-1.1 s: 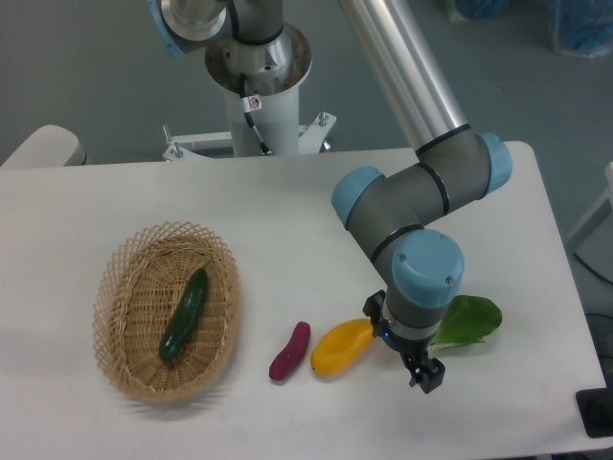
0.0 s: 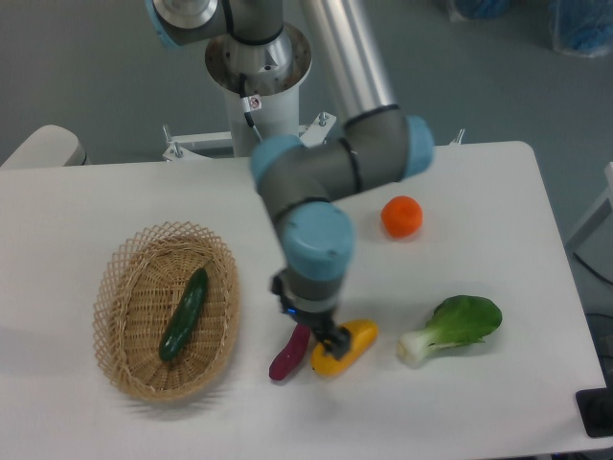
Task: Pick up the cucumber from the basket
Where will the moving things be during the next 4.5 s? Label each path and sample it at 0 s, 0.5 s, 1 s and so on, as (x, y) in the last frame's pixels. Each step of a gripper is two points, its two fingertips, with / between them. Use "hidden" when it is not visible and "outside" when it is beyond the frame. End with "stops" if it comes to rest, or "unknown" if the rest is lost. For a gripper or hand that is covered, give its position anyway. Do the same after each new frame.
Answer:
dark green cucumber: (184, 314) (184, 314) (184, 314) (183, 315) (182, 316) (183, 319) (210, 330) (267, 340) (341, 344) (383, 345)
gripper: (329, 347)/(292, 308) (252, 333)/(215, 296) (223, 335)/(181, 304) (195, 332)/(153, 305) (192, 342)/(153, 319) (177, 338)/(167, 332) (204, 350)/(193, 345) (260, 362)/(248, 357) (342, 367)/(330, 359) (388, 374)/(377, 365)

